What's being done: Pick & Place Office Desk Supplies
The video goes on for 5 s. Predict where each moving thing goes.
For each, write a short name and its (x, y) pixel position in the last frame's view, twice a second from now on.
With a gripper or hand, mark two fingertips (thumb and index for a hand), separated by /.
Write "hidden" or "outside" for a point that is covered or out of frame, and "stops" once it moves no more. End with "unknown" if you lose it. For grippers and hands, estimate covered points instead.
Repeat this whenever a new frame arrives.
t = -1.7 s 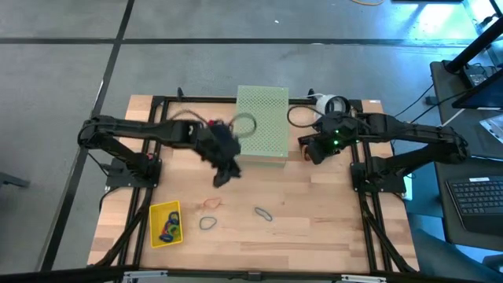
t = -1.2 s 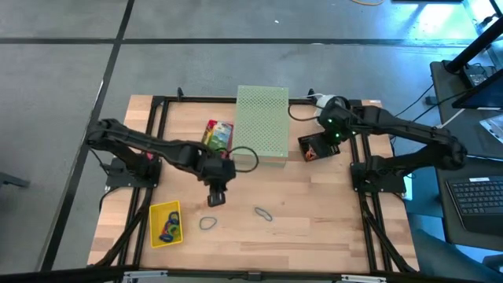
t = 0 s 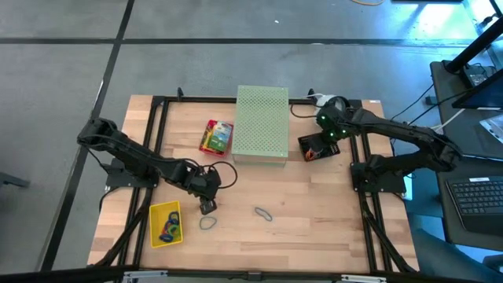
orange rubber band: (212, 204) (212, 204) (212, 204) (212, 204) (212, 204) hidden hidden hidden hidden (272, 161) (273, 161)
human hand: outside outside outside outside outside (448, 232)/(442, 224) (424, 230)/(415, 230) outside outside outside outside
robot's left gripper: (213, 194)/(215, 199) (213, 195)/(215, 200) (212, 197)/(214, 202) (211, 199)/(213, 204) (210, 205)/(212, 211) (209, 206)/(209, 211) (208, 209)/(208, 209) (224, 209)/(224, 209) (238, 196)/(238, 196) (271, 167)/(271, 167) (274, 165)/(274, 165)
robot's right gripper: (318, 144)/(318, 144) (314, 145)/(315, 145) (311, 150)/(319, 146) (314, 146)/(321, 143) (313, 142)/(320, 140) (310, 128)/(315, 127) (308, 125)/(312, 122) (306, 134)/(309, 130) (307, 146)/(308, 141) (295, 163)/(294, 157) (277, 161)/(277, 154)

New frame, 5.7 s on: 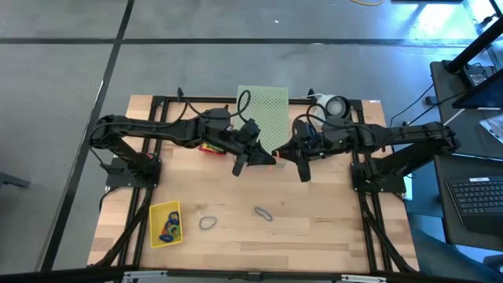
orange rubber band: (274, 160) (282, 158) (300, 154) (310, 150) (310, 153) (311, 153) (311, 153) (310, 153) (310, 152) (312, 151) (314, 150)
robot's left gripper: (275, 164)/(275, 164) (276, 162)/(275, 164) (276, 163)/(273, 167) (259, 186)/(258, 191) (261, 186)/(260, 193) (265, 193)/(264, 200) (263, 198)/(261, 204) (258, 205)/(255, 211) (258, 207)/(256, 213) stops
robot's right gripper: (272, 154)/(272, 153) (277, 149)/(277, 149) (295, 144)/(295, 144) (321, 146)/(321, 146) (313, 145)/(313, 145) (317, 140)/(317, 140) (317, 146)/(317, 146) (312, 148)/(315, 146) (309, 152)/(316, 149) (317, 147)/(324, 144) (320, 148)/(327, 146)

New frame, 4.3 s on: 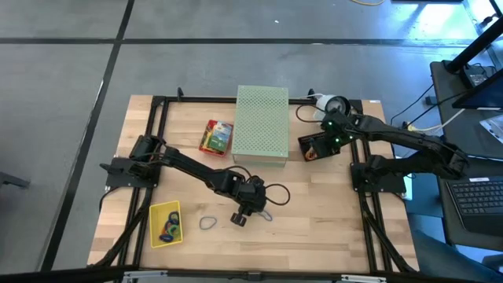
narrow blue rubber band: (263, 214) (263, 214) (263, 214) (263, 214) (263, 214) (264, 213) (265, 213) (265, 213) (262, 207) (266, 187) (266, 171)
robot's left gripper: (258, 207)/(256, 213) (261, 208)/(258, 214) (261, 208)/(258, 214) (260, 209)/(257, 214) (259, 208)/(256, 214) (259, 214)/(256, 220) (258, 215)/(256, 220) (256, 214)/(256, 214) (257, 208)/(257, 208) (262, 190)/(262, 190) (262, 168)/(262, 168)
robot's right gripper: (316, 151)/(323, 148) (318, 150)/(325, 148) (321, 147)/(328, 145) (316, 141)/(323, 140) (314, 126)/(318, 125) (312, 132)/(316, 130) (312, 133)/(315, 131) (312, 133)/(315, 132) (311, 141)/(314, 139) (308, 148)/(309, 145) (304, 162)/(303, 157)

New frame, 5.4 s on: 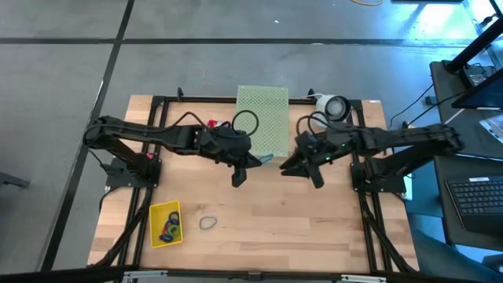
narrow blue rubber band: (266, 159) (266, 163) (266, 166) (268, 165) (270, 166) (270, 168) (284, 157) (301, 144) (308, 144) (311, 146) (312, 146)
robot's left gripper: (261, 164)/(261, 164) (259, 167)/(259, 167) (264, 172)/(264, 172) (265, 171)/(265, 171) (265, 171)/(265, 171) (265, 168)/(265, 169) (251, 166)/(250, 170) (214, 197)/(214, 201) (209, 204)/(208, 210) (211, 212)/(211, 220) (212, 217)/(212, 225)
robot's right gripper: (281, 173)/(280, 168) (277, 169)/(273, 157) (277, 168)/(274, 158) (270, 167)/(268, 155) (269, 169)/(268, 165) (269, 167)/(269, 166) (279, 152)/(279, 152) (303, 140)/(303, 140) (313, 144)/(313, 144) (316, 144)/(316, 144) (319, 145)/(319, 145)

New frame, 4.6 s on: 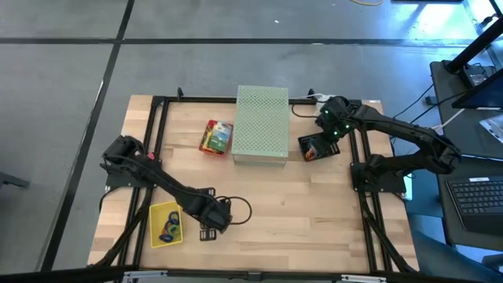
round blue rubber band: hidden hidden hidden hidden (207, 223) (207, 223) (207, 223) hidden (227, 189) (242, 168) (254, 151)
robot's left gripper: (212, 214)/(212, 223) (212, 216)/(213, 225) (212, 215)/(212, 224) (212, 214)/(212, 222) (211, 218)/(211, 219) (211, 219)/(211, 219) (211, 219)/(211, 219) (213, 218)/(213, 218) (221, 202)/(221, 202) (244, 159)/(244, 159) (259, 140)/(259, 141)
robot's right gripper: (317, 144)/(317, 144) (319, 145)/(319, 145) (319, 144)/(319, 144) (316, 145)/(316, 145) (316, 145)/(316, 145) (318, 147)/(322, 143) (316, 149)/(322, 144) (315, 150)/(320, 146) (314, 144)/(318, 140) (309, 137)/(309, 134) (293, 143)/(292, 139)

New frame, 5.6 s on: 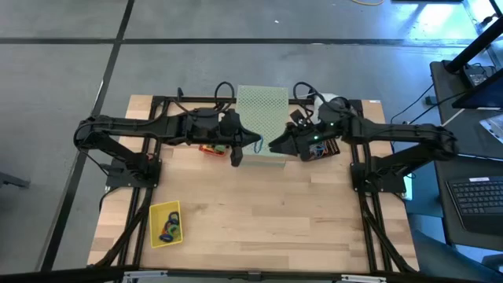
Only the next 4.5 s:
round blue rubber band: (259, 144) (261, 146) (263, 143) (263, 143) (264, 143) (266, 144) (287, 138) (310, 141) (318, 144) (316, 146)
robot's left gripper: (260, 137)/(260, 137) (263, 136)/(263, 136) (265, 137)/(265, 137) (266, 135)/(266, 135) (264, 131)/(265, 134) (263, 130)/(263, 136) (252, 153)/(250, 160) (237, 168)/(235, 175) (229, 162)/(228, 168) (229, 161)/(228, 167)
robot's right gripper: (270, 149)/(268, 145) (262, 146)/(261, 142) (261, 142)/(261, 139) (261, 143)/(261, 142) (261, 144)/(261, 144) (264, 143)/(264, 143) (284, 138)/(284, 138) (321, 137)/(321, 137) (325, 144)/(325, 144) (322, 145)/(322, 145)

